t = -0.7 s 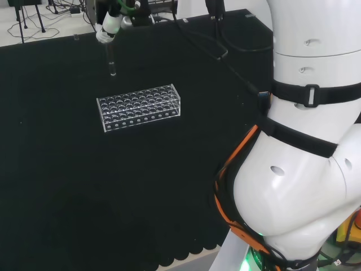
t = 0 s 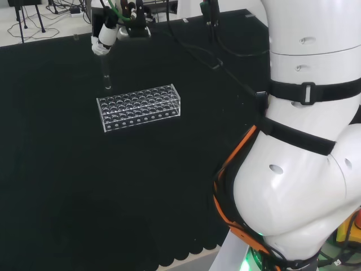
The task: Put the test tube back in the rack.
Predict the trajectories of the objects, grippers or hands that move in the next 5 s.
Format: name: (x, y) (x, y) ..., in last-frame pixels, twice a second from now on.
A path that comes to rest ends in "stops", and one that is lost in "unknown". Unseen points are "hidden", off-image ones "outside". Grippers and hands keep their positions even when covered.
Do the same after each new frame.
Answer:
clear glass test tube: (105, 69) (104, 74) (105, 77) (107, 78) (108, 79) (108, 80) (107, 81) (107, 82) (107, 84) (107, 86) (109, 88)
robot's hand: (103, 47) (102, 53) (103, 57) (106, 58) (106, 57) (106, 59) (105, 59) (105, 61) (105, 62) (104, 65) (106, 68)

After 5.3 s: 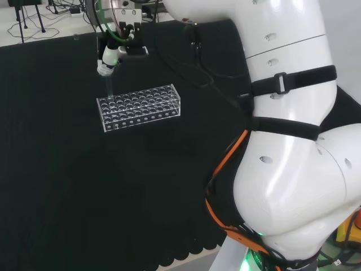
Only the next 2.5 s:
clear glass test tube: (109, 90) (110, 93) (110, 96) (111, 98) stops
robot's hand: (108, 69) (108, 71) (108, 75) (108, 78) (102, 82) (98, 70)

